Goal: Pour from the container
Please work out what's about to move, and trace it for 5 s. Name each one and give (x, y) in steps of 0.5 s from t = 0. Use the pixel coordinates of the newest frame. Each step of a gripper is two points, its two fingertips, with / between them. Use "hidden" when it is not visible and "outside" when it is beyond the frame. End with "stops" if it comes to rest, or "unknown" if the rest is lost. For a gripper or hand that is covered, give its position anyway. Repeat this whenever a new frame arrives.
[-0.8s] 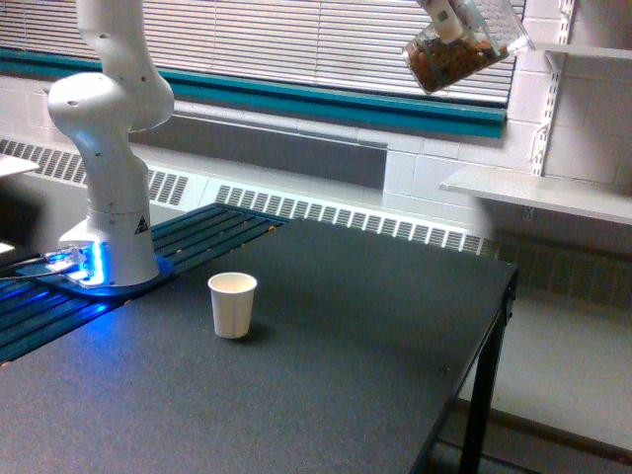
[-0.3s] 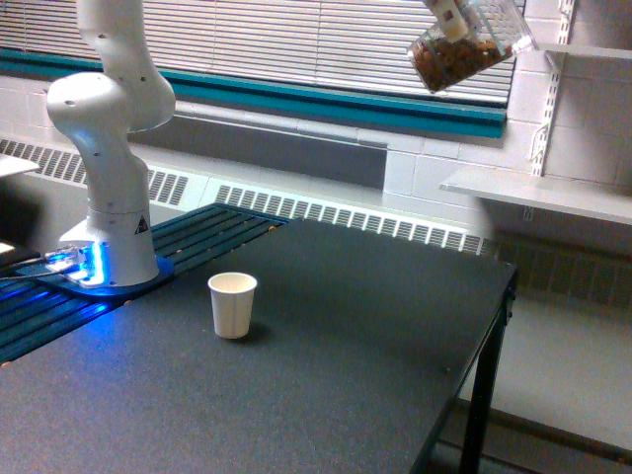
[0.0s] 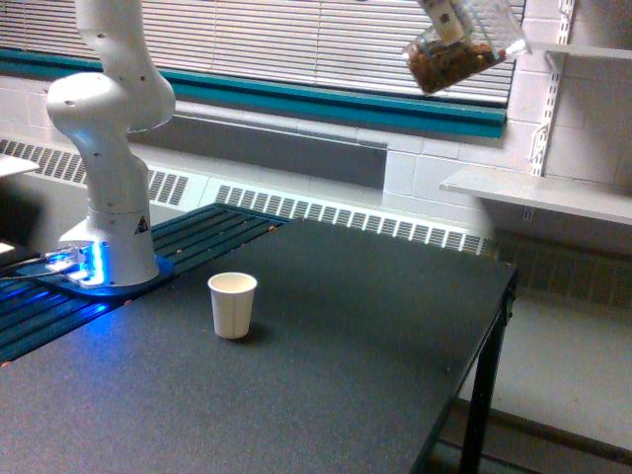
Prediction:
clear plastic jar: (467, 42) (414, 35) (359, 49) (308, 70) (272, 97) (255, 117) (243, 130) (234, 135) (228, 135) (222, 138) (218, 146)
pile of brown almonds: (450, 63) (399, 55) (345, 71) (293, 91) (257, 117) (240, 133) (228, 143) (218, 146) (212, 146) (207, 149) (202, 157)
gripper: (461, 54)/(463, 56) (410, 46)/(412, 49) (356, 57)/(358, 59) (305, 85)/(308, 87) (268, 116)/(270, 117) (252, 136)/(254, 137) (241, 146)/(243, 147) (231, 146)/(234, 146) (226, 146)/(229, 146) (221, 150)/(224, 150) (216, 157)/(219, 157)

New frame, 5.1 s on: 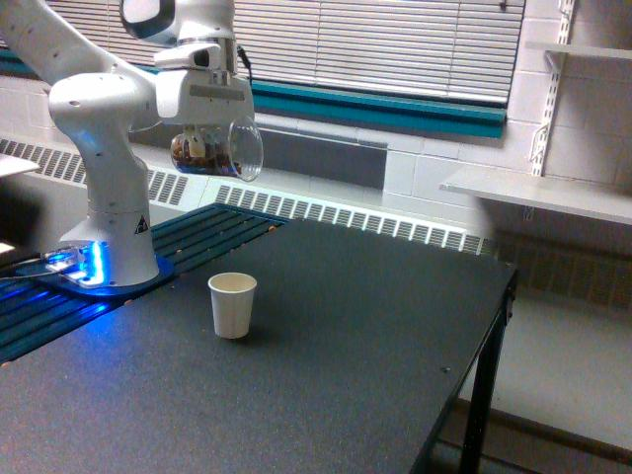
clear plastic jar: (217, 148) (213, 159) (209, 167) (204, 170) (205, 173) (205, 176) (202, 176) (198, 176) (194, 175) (190, 175) (187, 175)
pile of brown almonds: (201, 159) (200, 169) (199, 175) (199, 181) (202, 186) (204, 191) (205, 193) (207, 201) (210, 211) (222, 248) (235, 294)
single brown almond: hidden hidden hidden hidden hidden hidden (350, 377) (368, 387) (398, 403) (416, 413) (416, 413)
gripper: (216, 159)/(219, 159) (211, 169)/(214, 169) (207, 176)/(210, 176) (202, 179)/(205, 179) (203, 183)/(206, 182) (204, 184)/(206, 184) (201, 185)/(203, 185) (197, 184)/(200, 184) (193, 182)/(195, 182) (188, 182)/(190, 181) (185, 181)/(188, 181)

